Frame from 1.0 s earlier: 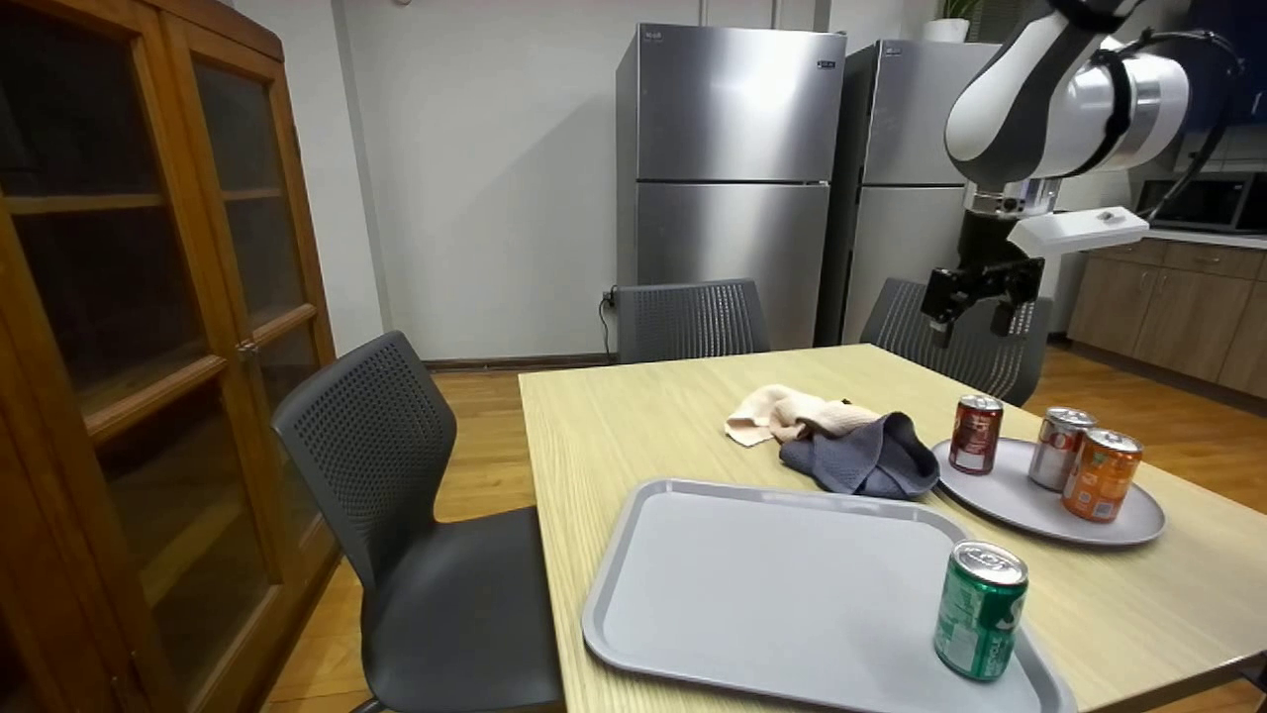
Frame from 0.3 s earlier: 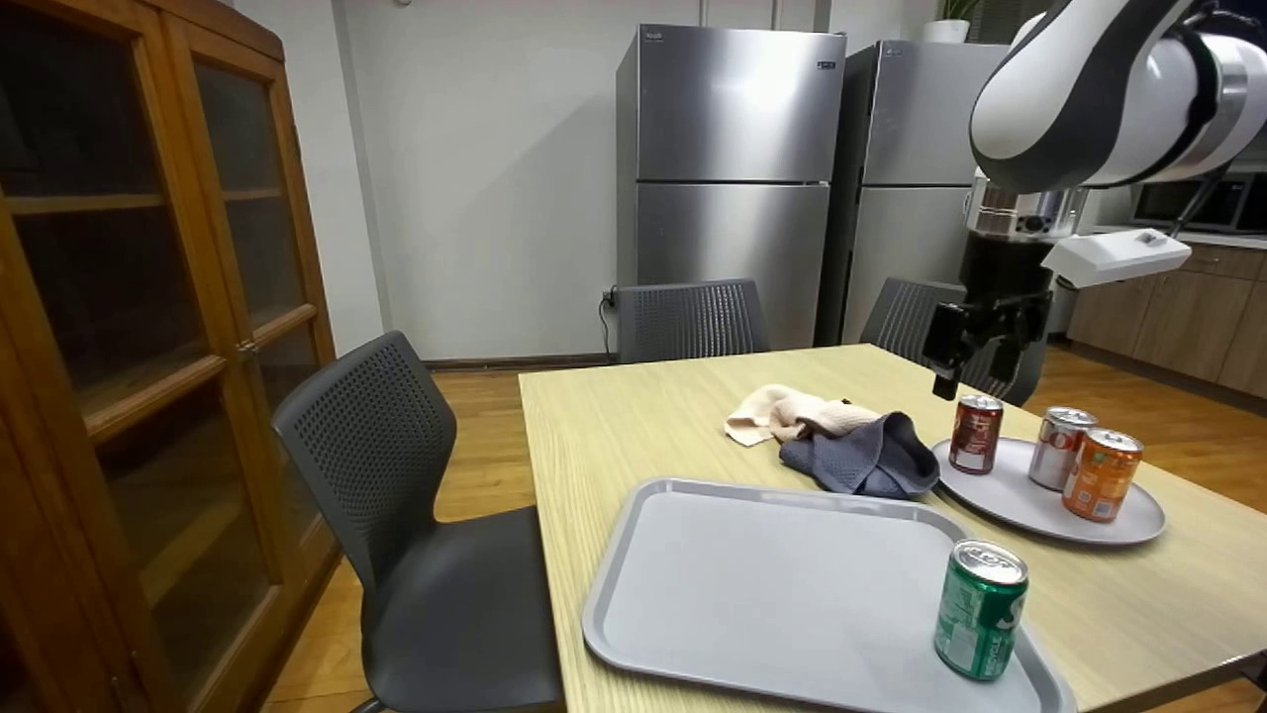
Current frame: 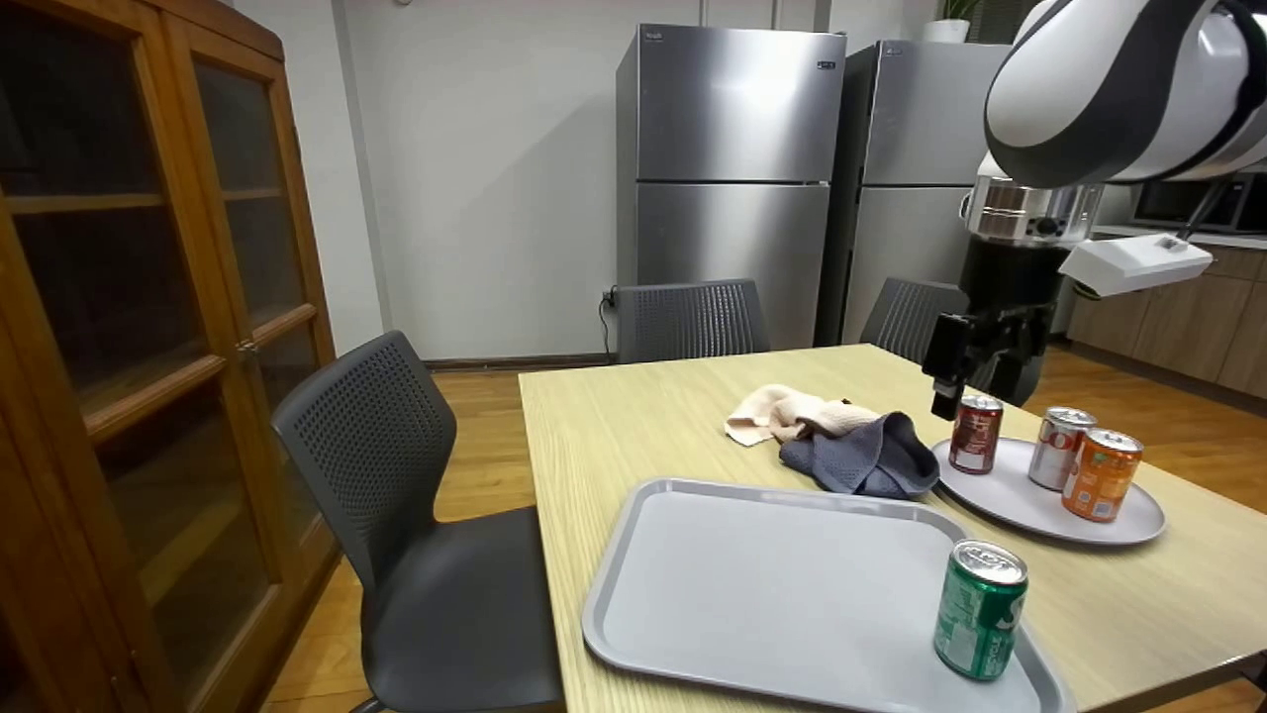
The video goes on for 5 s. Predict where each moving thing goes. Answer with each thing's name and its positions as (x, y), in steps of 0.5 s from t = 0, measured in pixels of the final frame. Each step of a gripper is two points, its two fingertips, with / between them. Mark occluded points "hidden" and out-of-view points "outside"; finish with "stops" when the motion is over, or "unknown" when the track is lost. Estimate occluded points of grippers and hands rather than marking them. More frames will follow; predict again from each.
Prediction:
green Sprite can: (980, 612) (980, 612) (980, 612) (980, 612) (980, 612) (980, 612) (980, 612) (980, 612) (980, 612) (981, 612) (983, 584)
gripper: (995, 396)/(948, 417) (997, 435)/(955, 463) (993, 466)/(954, 499) (993, 518)/(961, 561) (996, 537)/(967, 583) (999, 545)/(971, 593) (1012, 583)/(987, 635) (1005, 576)/(984, 630) (993, 567)/(972, 621) (987, 582)/(973, 619) (999, 578)/(981, 611)

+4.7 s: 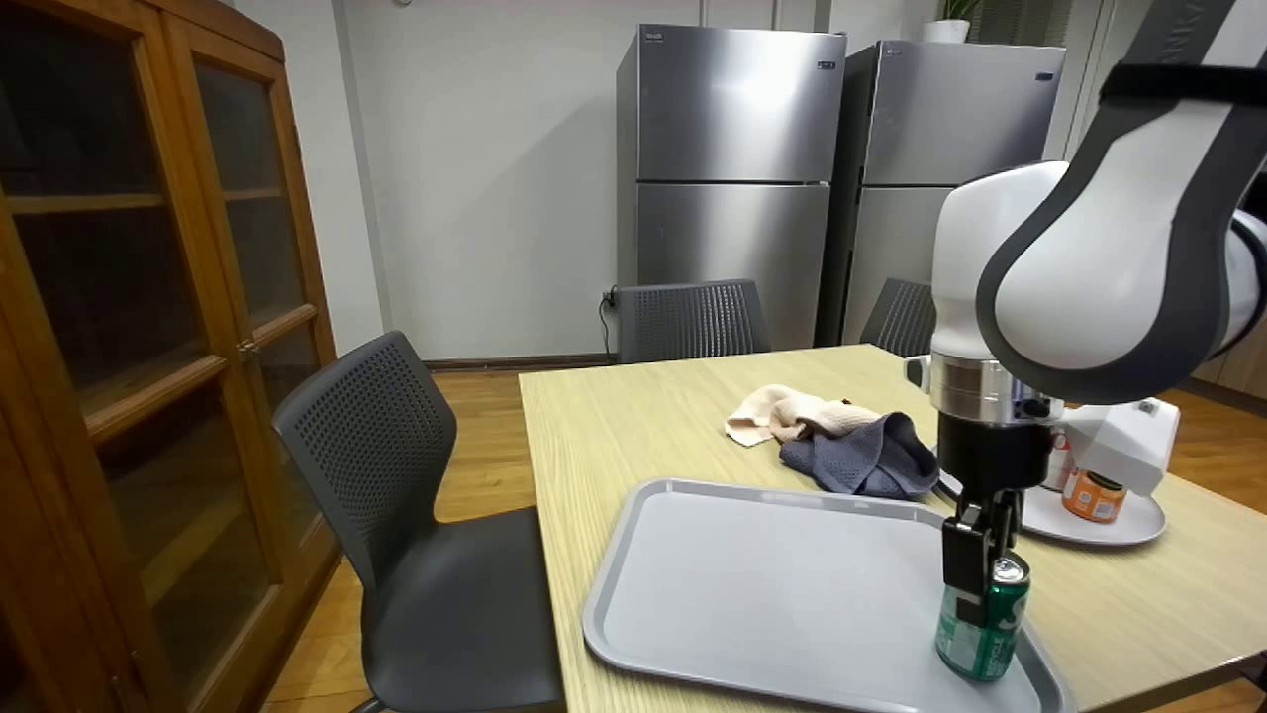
green Sprite can: (982, 612) (984, 560) (986, 508) (989, 459) (1012, 456) (1021, 457) (1025, 460) (1017, 467) stops
gripper: (989, 583)/(975, 619) (1021, 557)/(997, 584) (1016, 484)/(985, 500) (1009, 446)/(973, 457) (1035, 448)/(991, 452) (1059, 451)/(1008, 447) (1052, 461)/(1000, 454) (1048, 466)/(989, 457) (1069, 430)/(990, 419) (1106, 399)/(1026, 396) (1124, 415)/(1044, 421)

